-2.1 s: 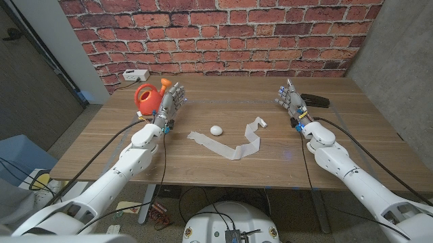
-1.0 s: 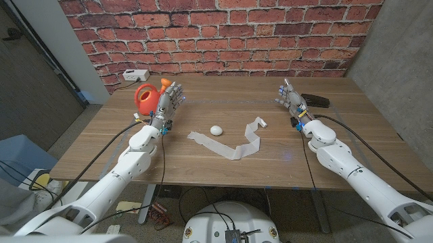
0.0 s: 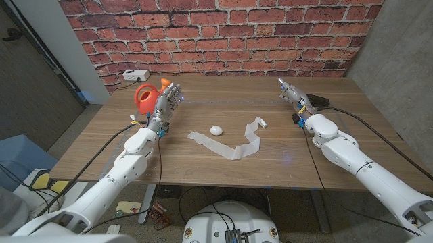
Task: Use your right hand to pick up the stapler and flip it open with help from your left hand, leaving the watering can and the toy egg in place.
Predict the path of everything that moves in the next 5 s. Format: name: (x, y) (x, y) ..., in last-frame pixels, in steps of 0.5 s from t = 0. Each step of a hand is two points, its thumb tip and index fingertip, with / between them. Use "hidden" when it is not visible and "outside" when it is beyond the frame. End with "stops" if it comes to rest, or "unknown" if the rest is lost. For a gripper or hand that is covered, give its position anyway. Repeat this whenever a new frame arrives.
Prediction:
right hand: (279, 78)/(282, 84) (277, 80)/(283, 83) (277, 82)/(285, 82) (278, 84)/(288, 81) (280, 86)/(291, 80) (281, 88)/(292, 80) (283, 88)/(293, 79) (286, 88)/(296, 79) (291, 89)/(298, 79) (296, 89)/(301, 79) (299, 90)/(303, 80)

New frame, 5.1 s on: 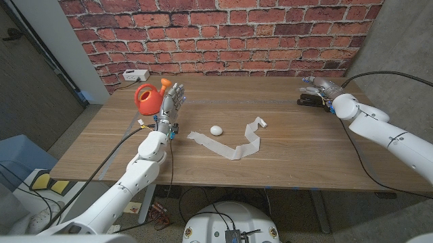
left hand: (177, 84)/(182, 86) (178, 84)/(184, 86) (179, 84)/(185, 87) (181, 84)/(186, 86) (181, 83)/(187, 86) (182, 83)/(187, 86) (182, 84)/(187, 87) (182, 85)/(187, 88) (183, 86)/(188, 89) stops
right hand: (299, 90)/(303, 80) (301, 91)/(304, 81) (302, 92)/(305, 82) (303, 94)/(306, 83) (303, 96)/(308, 84) (305, 97)/(309, 85) (306, 99)/(311, 87) (307, 100)/(312, 88) (309, 101)/(312, 90) stops

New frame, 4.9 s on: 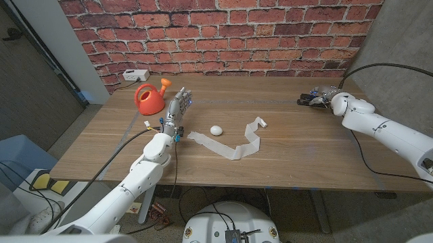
black stapler: (314, 101) (314, 101) (314, 101) (314, 101) (313, 101) (313, 102) (312, 100) (311, 97) (311, 95) (309, 94) (307, 92)
right hand: (310, 103)/(311, 92) (310, 104)/(311, 93) (309, 105)/(311, 93) (309, 105)/(310, 93) (309, 104)/(309, 94) (309, 103)/(309, 94) (308, 101)/(308, 92) (307, 99)/(308, 89) (306, 97)/(307, 87) (305, 95)/(306, 85) (303, 93)/(304, 83)

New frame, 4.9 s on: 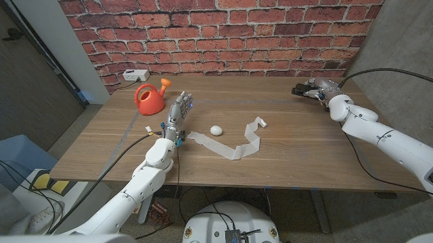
black stapler: (308, 92) (305, 90) (302, 88) (301, 86) (300, 84) (300, 83) (298, 82) (297, 82) (296, 82) stops
left hand: (184, 92)/(191, 95) (184, 91)/(191, 94) (183, 90)/(191, 94) (183, 90)/(191, 94) (185, 90)/(193, 94) (187, 89)/(195, 92) (187, 88)/(196, 91) (188, 88)/(197, 91) stops
right hand: (304, 94)/(305, 83) (301, 92)/(303, 81) (299, 90)/(301, 79) (297, 88)/(299, 77) (297, 86)/(298, 75) (296, 85)/(296, 73) (296, 84)/(296, 72) (295, 84)/(297, 72) (294, 84)/(297, 72) (293, 82)/(297, 71) (291, 81)/(296, 70)

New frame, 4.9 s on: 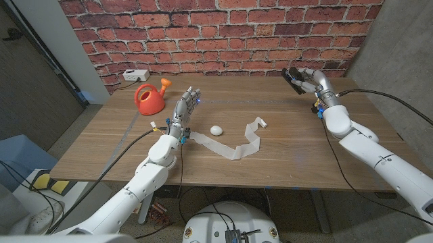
black stapler: (294, 80) (290, 80) (287, 80) (281, 81) (277, 83) (275, 84) (272, 85) (269, 85) (265, 84) (262, 84) (260, 84)
left hand: (191, 87)/(199, 90) (192, 88)/(200, 90) (193, 90)/(200, 91) (195, 91)/(200, 92) (197, 91)/(201, 91) (199, 90)/(202, 90) (200, 90)/(202, 88) (203, 88)/(203, 85) (206, 85)/(206, 80) (211, 82)/(210, 76) (215, 80)/(215, 74)
right hand: (292, 81)/(297, 70) (288, 81)/(294, 70) (284, 81)/(290, 70) (280, 82)/(286, 70) (276, 84)/(282, 72) (273, 85)/(279, 73) (270, 86)/(275, 74) (267, 86)/(272, 74) (264, 85)/(269, 73) (261, 85)/(267, 73) (259, 85)/(264, 73)

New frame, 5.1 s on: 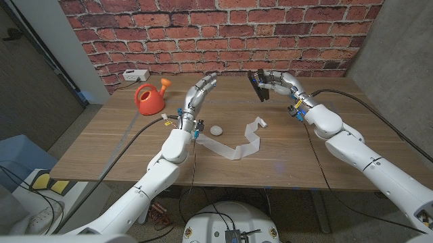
black stapler: (259, 84) (256, 85) (254, 86) (251, 87) (249, 89) (247, 89) (245, 87) (243, 87) (240, 86) stops
left hand: (216, 80)/(216, 74) (220, 82)/(219, 74) (225, 85)/(222, 74) (228, 85)/(224, 75) (230, 86)/(226, 75) (233, 87)/(230, 76) (235, 88)/(233, 77) (236, 88)/(235, 77) (237, 88)/(236, 78) stops
right hand: (258, 85)/(264, 73) (256, 85)/(261, 73) (254, 86)/(258, 74) (251, 87)/(256, 76) (249, 88)/(254, 77) (247, 88)/(252, 77) (245, 86)/(250, 75) (243, 85)/(248, 74) (240, 85)/(245, 74) stops

